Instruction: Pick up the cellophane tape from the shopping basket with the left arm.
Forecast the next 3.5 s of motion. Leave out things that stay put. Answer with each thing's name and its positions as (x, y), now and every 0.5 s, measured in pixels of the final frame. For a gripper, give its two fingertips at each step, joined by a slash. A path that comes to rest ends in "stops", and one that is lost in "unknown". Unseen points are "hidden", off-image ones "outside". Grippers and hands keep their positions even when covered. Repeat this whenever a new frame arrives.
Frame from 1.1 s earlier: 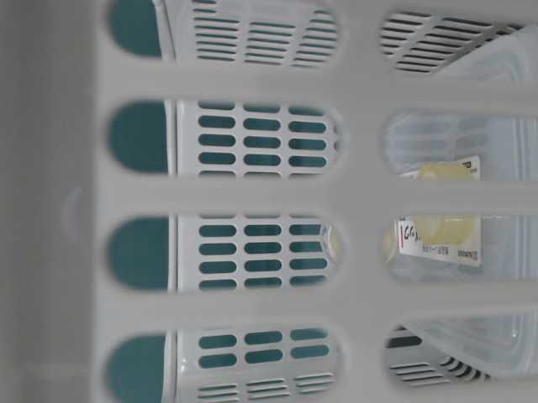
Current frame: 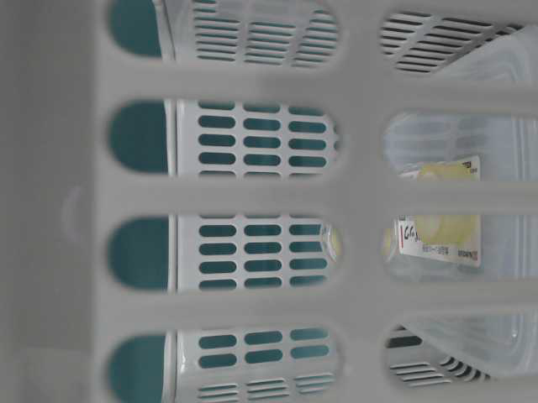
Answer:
yellow cellophane tape roll: (445, 204) (445, 204) (445, 204) (445, 204) (447, 204) (453, 205) (399, 210) (308, 216)
black robot gripper: outside (192, 234)/(193, 247) (303, 210)/(303, 223) (407, 193)/(408, 211) (481, 192)/(481, 212) (493, 195)/(494, 214) (436, 196)/(437, 213) (347, 198)/(348, 213)

